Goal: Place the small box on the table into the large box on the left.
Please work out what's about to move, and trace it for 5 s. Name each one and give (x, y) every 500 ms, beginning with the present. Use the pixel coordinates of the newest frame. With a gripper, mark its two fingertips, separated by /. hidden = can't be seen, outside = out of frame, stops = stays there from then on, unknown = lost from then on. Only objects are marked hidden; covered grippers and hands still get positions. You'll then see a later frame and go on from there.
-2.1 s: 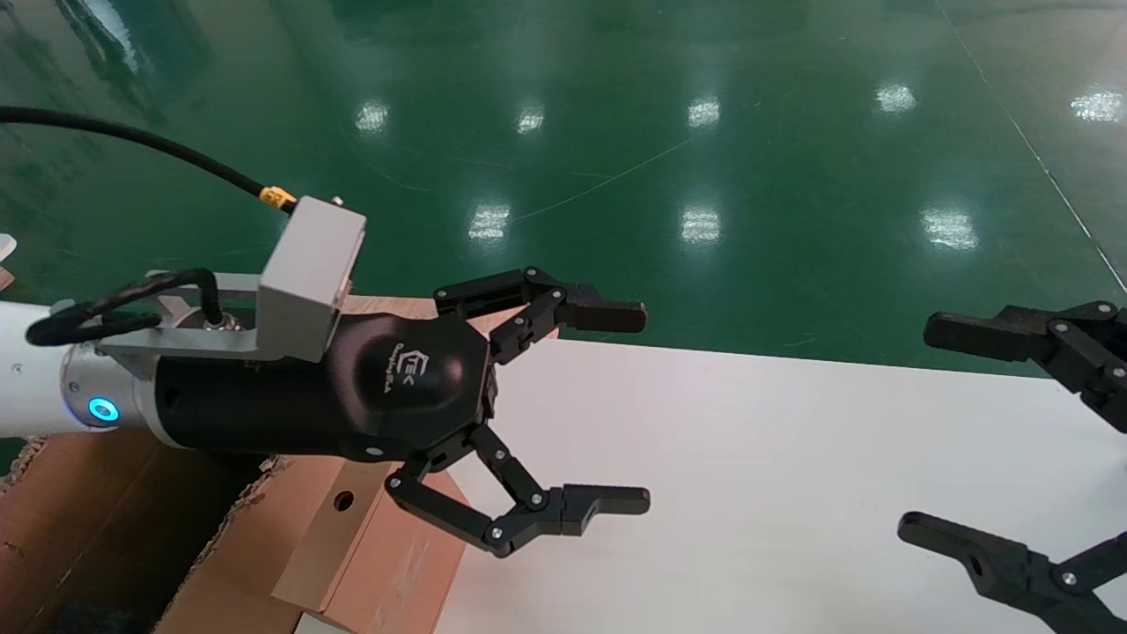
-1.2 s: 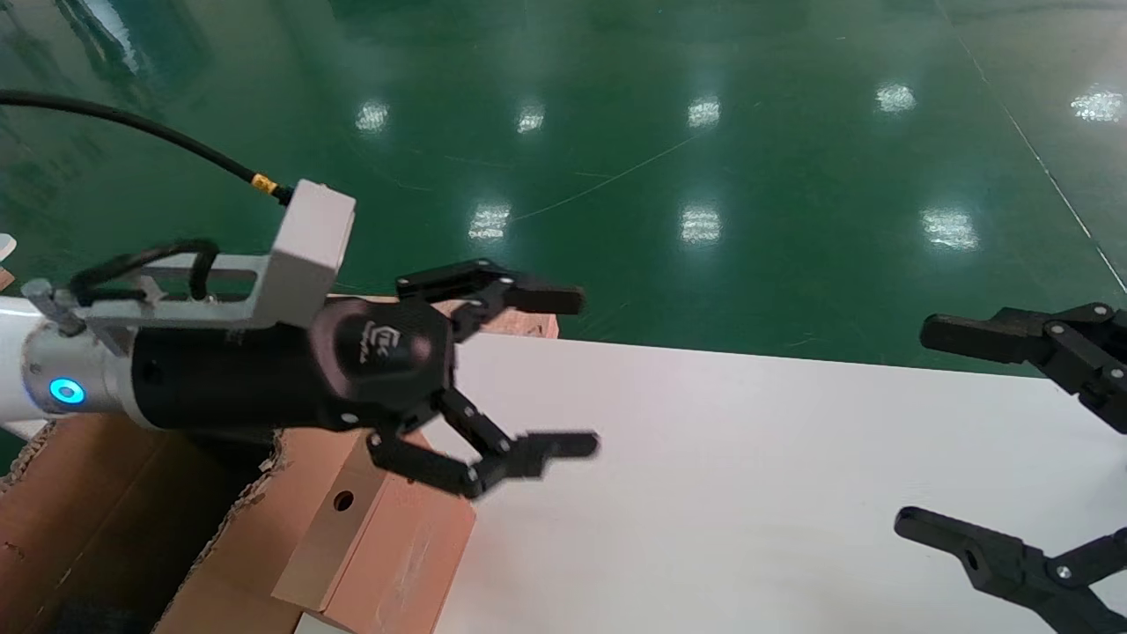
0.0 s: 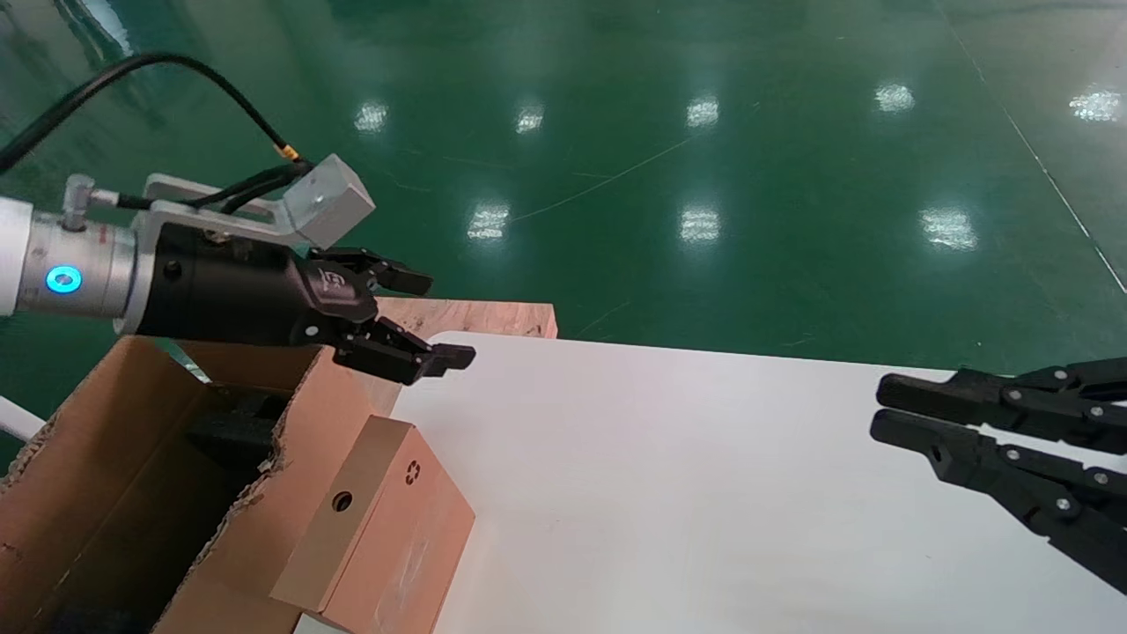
left gripper: (474, 356)/(430, 285) (460, 360)/(396, 300) (447, 365)/(363, 315) (441, 377)/(343, 332) (438, 410)/(333, 362) (422, 453)/(311, 401) (414, 484)/(299, 431) (409, 509)/(292, 456) (408, 517)/(290, 464) stops

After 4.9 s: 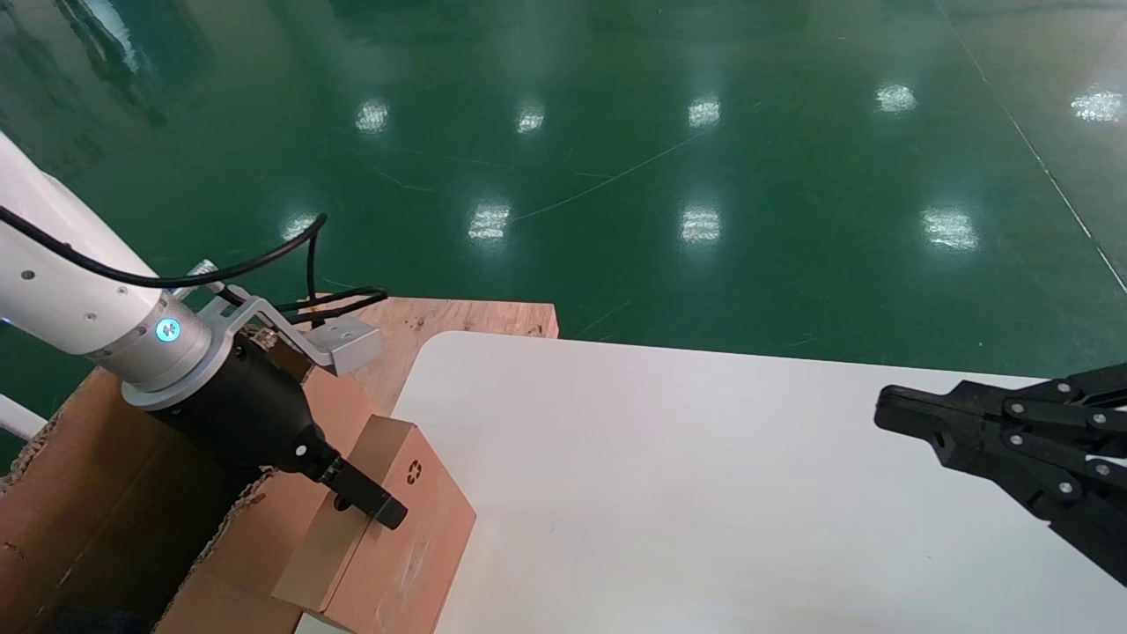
small cardboard box: (375, 534) (375, 534) (375, 534) (372, 532) (365, 529) (330, 453) (258, 270) (164, 192) (101, 374) (91, 467) (79, 484)
left gripper: (402, 519)/(285, 467) (412, 509)/(296, 458) (409, 509)/(305, 464) (404, 508)/(332, 478) (391, 499)/(340, 480) (354, 422)/(304, 403) (279, 238)/(226, 222) (185, 158)/(128, 142) (120, 337)/(62, 315) (107, 434)/(51, 411) (86, 453)/(32, 430)
right gripper: (875, 414)/(880, 400) (875, 414)/(880, 400) (871, 440)/(883, 375) (880, 485)/(902, 346) (895, 515)/(920, 331) (900, 523)/(926, 328) stops

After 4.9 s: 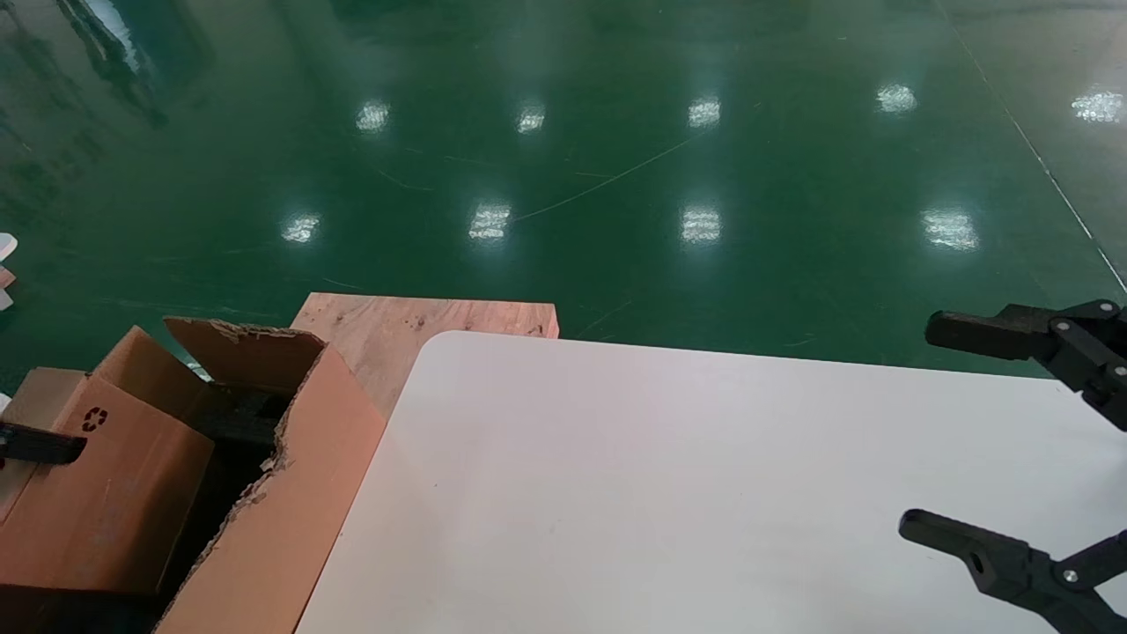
small cardboard box: (74, 483) (99, 490) (63, 518) (48, 532) (45, 504) (47, 482) (45, 483) (29, 508) (14, 532) (30, 536) (131, 526)
left gripper: (83, 451)/(28, 428) (100, 461)/(46, 437) (60, 484)/(9, 460) (32, 498)/(0, 472) (31, 481)/(0, 454) (35, 467)/(0, 441) (42, 463)/(0, 437) outside outside (3, 509)/(0, 479) (9, 513)/(0, 462)

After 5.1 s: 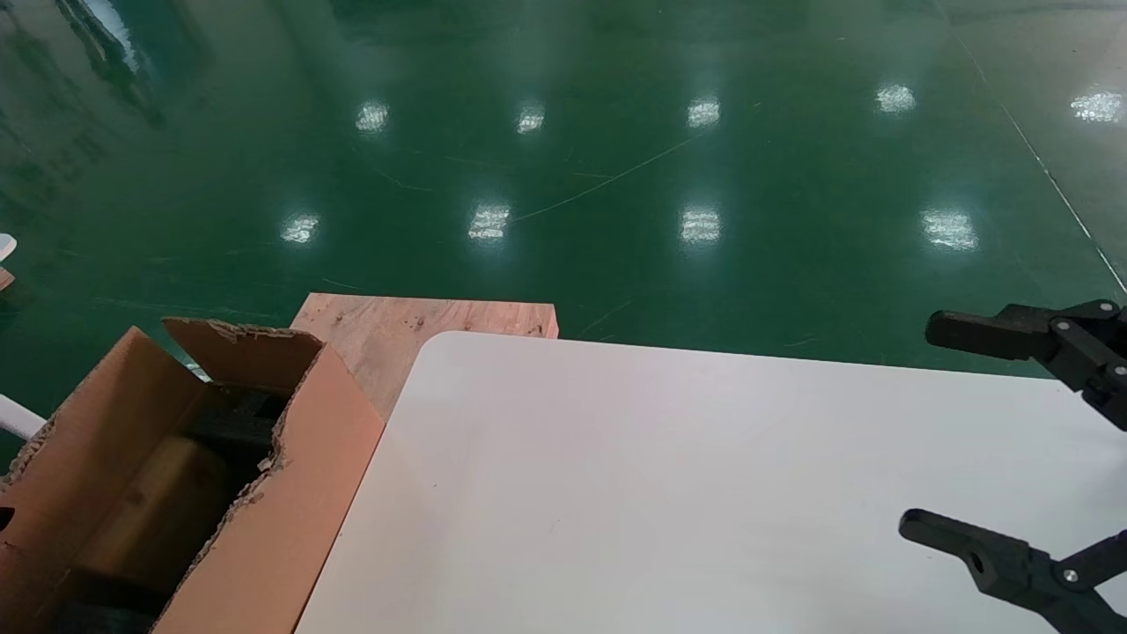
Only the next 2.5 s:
small cardboard box: (155, 523) (172, 528) (188, 534) stops
left gripper: (11, 514)/(0, 458) (160, 409)/(136, 343) (310, 303)/(271, 229) (414, 329)/(380, 251) (519, 356)/(488, 272) (623, 382)/(597, 294)

